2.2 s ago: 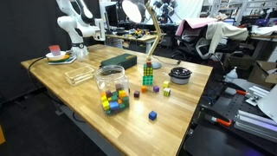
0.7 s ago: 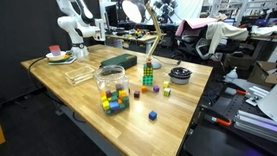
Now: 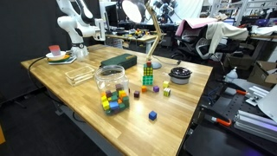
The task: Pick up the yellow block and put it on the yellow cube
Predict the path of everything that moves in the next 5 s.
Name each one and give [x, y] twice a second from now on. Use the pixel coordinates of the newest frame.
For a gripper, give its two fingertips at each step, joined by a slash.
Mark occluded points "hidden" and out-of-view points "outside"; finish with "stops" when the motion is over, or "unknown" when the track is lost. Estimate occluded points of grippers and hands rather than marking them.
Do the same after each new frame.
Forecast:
gripper: [234, 1]/outside [216, 19]/[214, 20] [214, 22]/[210, 27] [205, 21]/[201, 25] [195, 42]/[196, 50] [194, 40]/[195, 47] [189, 54]/[188, 63] [181, 67]/[178, 77] [180, 67]/[178, 77] [172, 82]/[165, 94] [171, 84]/[164, 96]

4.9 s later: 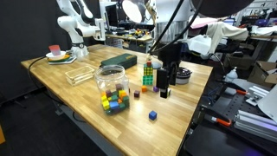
blue block: [153, 115] [153, 115] [153, 115] [153, 115] [153, 115] [153, 115] [153, 115] [153, 115] [153, 115] [152, 110] [152, 100]
gripper: [171, 84]/[164, 96] [171, 86]/[163, 98] [168, 98]/[158, 111] [166, 101]/[155, 113] [166, 102]/[156, 114] [161, 108]/[151, 120] [160, 110]/[150, 123] [158, 109]/[148, 122] [155, 112]/[149, 120] [152, 113]/[149, 117] [152, 101]/[148, 105]

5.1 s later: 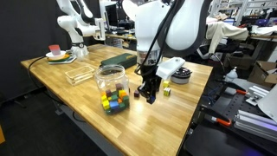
blue block: [151, 99] [155, 85] [157, 83] [156, 80] [158, 75] [160, 74] [161, 74] [162, 74] [164, 75] [165, 75] [166, 76]
gripper: [152, 99]/[149, 102] [156, 85]/[152, 87] [158, 83]/[154, 86] [157, 80]/[153, 82] [159, 75]/[155, 77] [162, 74]/[158, 75] [162, 74]/[158, 75] [165, 74]/[161, 75] [167, 76]/[163, 76] stops

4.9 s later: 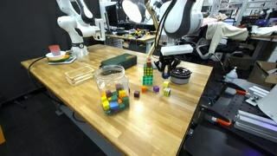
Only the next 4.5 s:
gripper: [167, 76]/[163, 77] [168, 78]/[164, 78] [169, 78]/[164, 79] [172, 77]/[167, 77] [174, 76]/[170, 76] [170, 79]/[166, 79] [169, 80]/[164, 80] [168, 81]/[164, 81] [170, 81]/[162, 82] [174, 78]/[160, 80]

